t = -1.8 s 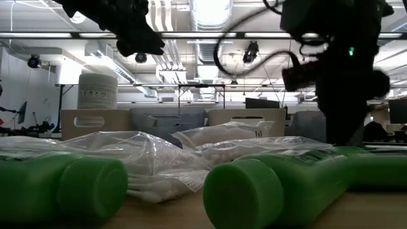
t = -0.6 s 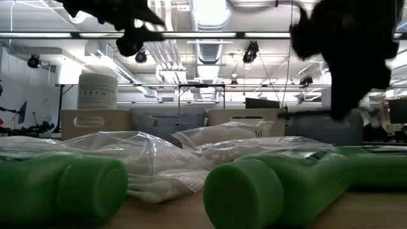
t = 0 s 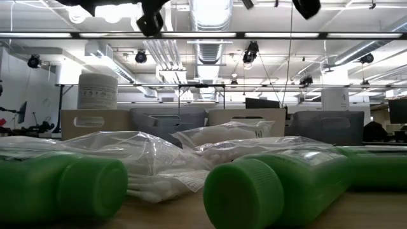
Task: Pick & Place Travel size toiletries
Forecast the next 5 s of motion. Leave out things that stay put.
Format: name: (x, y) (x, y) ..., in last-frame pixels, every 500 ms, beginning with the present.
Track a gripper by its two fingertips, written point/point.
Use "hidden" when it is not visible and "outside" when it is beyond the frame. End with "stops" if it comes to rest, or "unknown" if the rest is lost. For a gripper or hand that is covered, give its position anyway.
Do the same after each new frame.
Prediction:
dark disposable razor: (245, 1) hidden hidden (240, 0) (241, 1) (241, 1) (240, 1) (238, 1) (238, 0) (228, 15) (211, 41)
robot's left gripper: outside outside outside outside (226, 2)/outside outside outside outside outside outside (222, 17)/(222, 13)

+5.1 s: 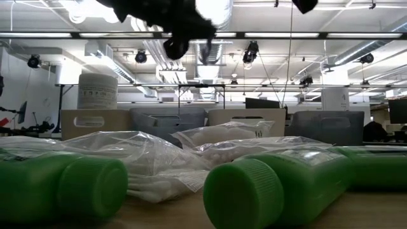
green travel bottle: (52, 187) (52, 187) (52, 187) (52, 187) (52, 187) (52, 187) (52, 187) (52, 187) (52, 187) (52, 187) (33, 195)
robot's left gripper: (213, 33)/(214, 30) (181, 105)/(183, 103) (175, 121)/(182, 115) (167, 54)/(164, 40) (105, 70)/(93, 53) (72, 84)/(50, 70) (71, 85)/(49, 71) (66, 71)/(35, 54) (30, 106)/outside (41, 128)/outside (8, 155)/outside
robot's right gripper: outside outside/(267, 16) outside/(268, 19) outside/(272, 27) outside/(323, 29) outside outside/(406, 113) outside outside outside outside

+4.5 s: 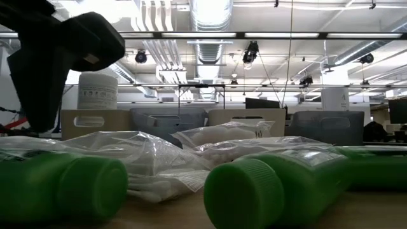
green travel bottle: (52, 187) (33, 195) (13, 203) (11, 204) (17, 203) (35, 202) (29, 175) (60, 38) (86, 55) (109, 111) hidden
robot's left gripper: (41, 128)/outside (8, 155)/outside (11, 182)/outside outside (1, 151)/outside outside outside (30, 21)/outside (103, 63)/(112, 55) (115, 109)/(126, 102) (119, 98)/(135, 84)

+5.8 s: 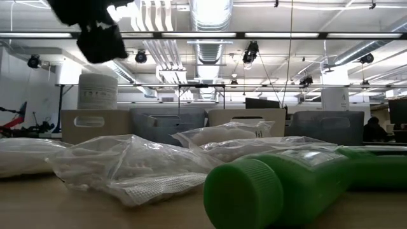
clear vanity pack: (27, 156) (27, 156) (27, 156) (28, 156) (29, 156) (36, 151) (64, 93) (105, 45) (147, 23) (182, 7) (195, 11)
robot's left gripper: (125, 55)/(114, 23) (48, 81)/outside (26, 76)/outside outside outside outside (25, 61)/(25, 61) outside outside outside outside
robot's right gripper: outside outside outside outside outside outside outside outside/(252, 3) outside/(220, 2) outside outside

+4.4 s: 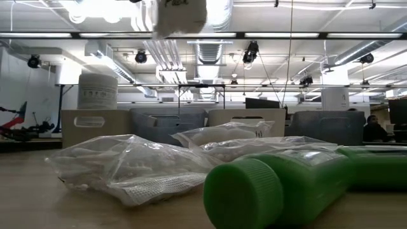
clear vanity pack: (180, 6) (192, 10) (204, 19) (214, 50) (224, 82) (234, 113) (238, 117) (243, 121) (245, 124) stops
robot's left gripper: outside outside outside (178, 2)/outside (151, 0)/outside (134, 21)/(132, 13) (134, 28)/(131, 21) (132, 27)/(129, 19) (135, 49)/(123, 46) (149, 100)/(129, 104) (172, 114)/(156, 124)
robot's right gripper: outside outside outside (212, 7)/(212, 7) (225, 68)/(225, 68) (235, 102)/(235, 102) (244, 115)/(249, 118) (253, 103)/(262, 105) (250, 57)/(259, 64) (278, 33)/(292, 46) (287, 36)/(305, 54)

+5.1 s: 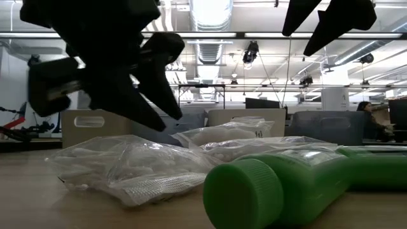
clear vanity pack: (224, 135) (224, 135) (228, 134) (229, 123) (211, 74) (202, 61) (196, 58) (193, 56) hidden hidden hidden
robot's left gripper: (179, 115)/(165, 126) (187, 131)/(174, 143) (193, 135)/(188, 140) (204, 120)/(204, 120) (209, 39)/(209, 39) (199, 0)/(199, 0) (169, 33)/(169, 33) outside outside outside outside
robot's right gripper: (287, 36)/(306, 55) (286, 36)/(307, 56) (287, 38)/(306, 55) (287, 37)/(303, 52) (298, 11)/(311, 35) (287, 19)/(306, 39) (279, 20)/(296, 45) (272, 7)/(286, 38) outside/(290, 24) outside/(278, 14) outside/(252, 2)

